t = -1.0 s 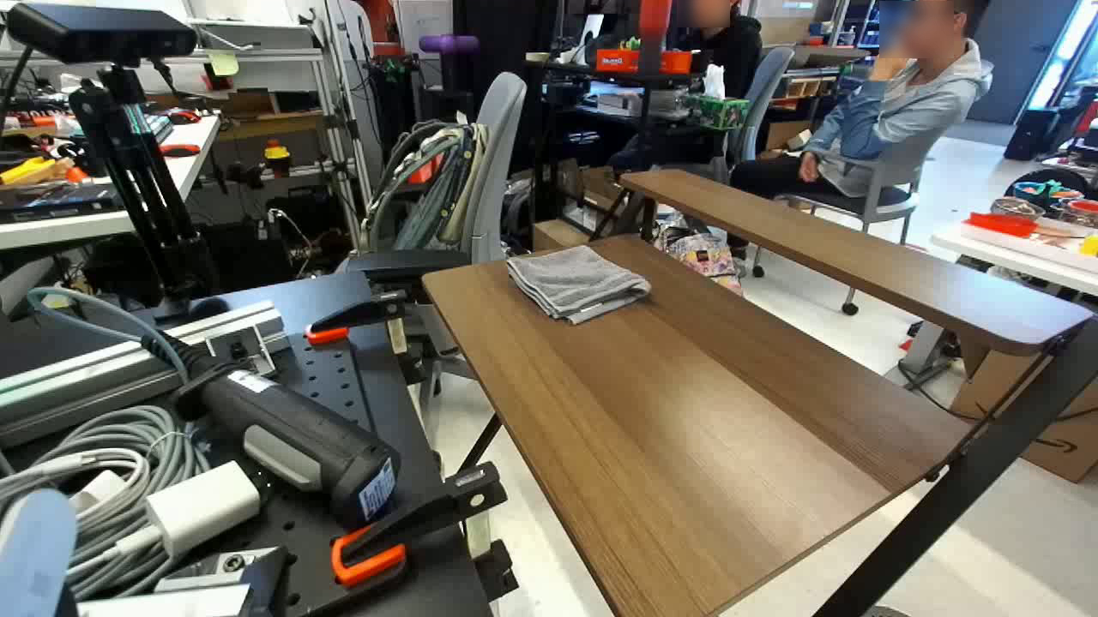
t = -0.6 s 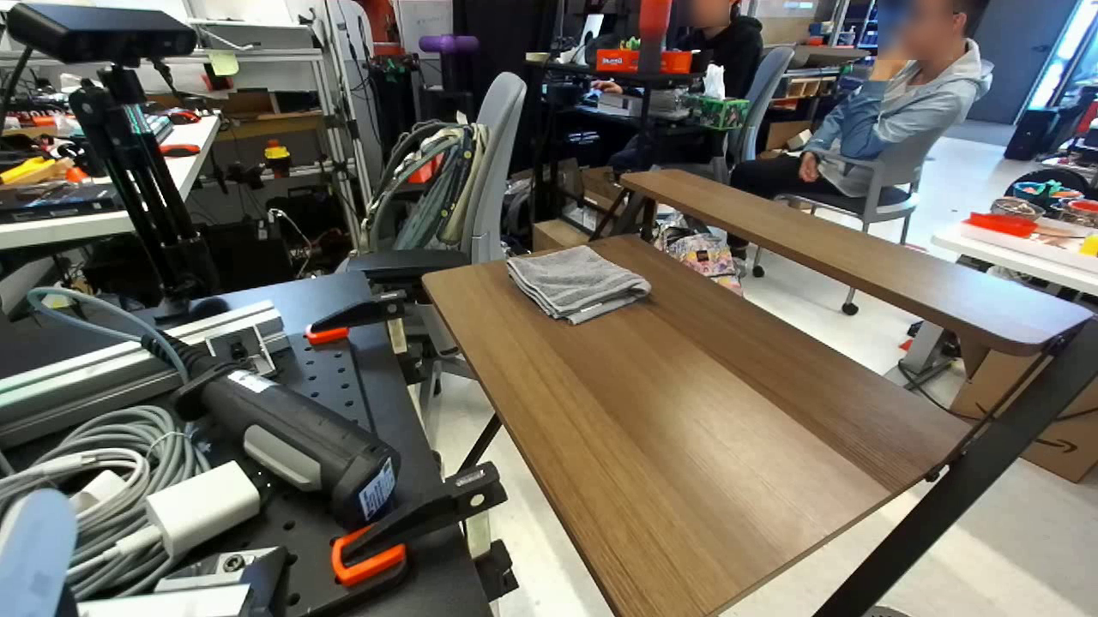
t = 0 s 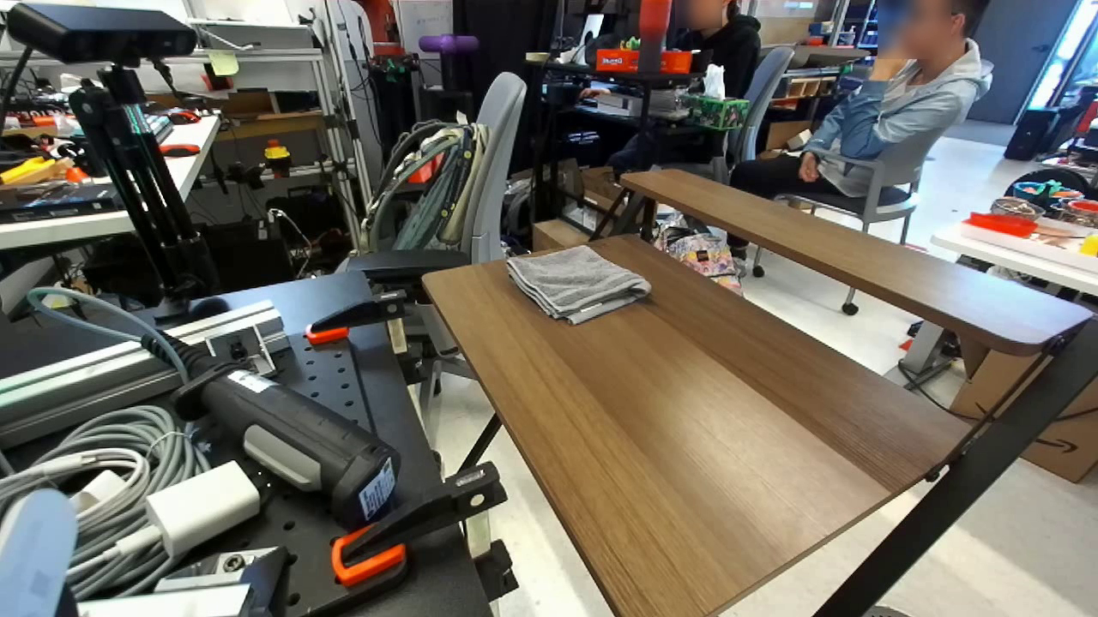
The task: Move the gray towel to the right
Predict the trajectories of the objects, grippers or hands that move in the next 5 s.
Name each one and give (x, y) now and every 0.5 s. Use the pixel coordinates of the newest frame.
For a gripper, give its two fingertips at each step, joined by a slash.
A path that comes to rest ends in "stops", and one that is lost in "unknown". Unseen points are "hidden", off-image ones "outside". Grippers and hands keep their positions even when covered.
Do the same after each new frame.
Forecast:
gray towel: (578, 283) (578, 283) (578, 283) (578, 283) (578, 283) (578, 283) (578, 283) (578, 283) (583, 284) (595, 293) (619, 313)
gripper: outside outside outside (562, 0)/(524, 6) (542, 141)/(513, 128) (548, 211)/(524, 192) (562, 250)/(541, 229) (583, 274)/(562, 251) (596, 294)/(576, 270) (609, 301)/(587, 278) (634, 321)/(611, 296)

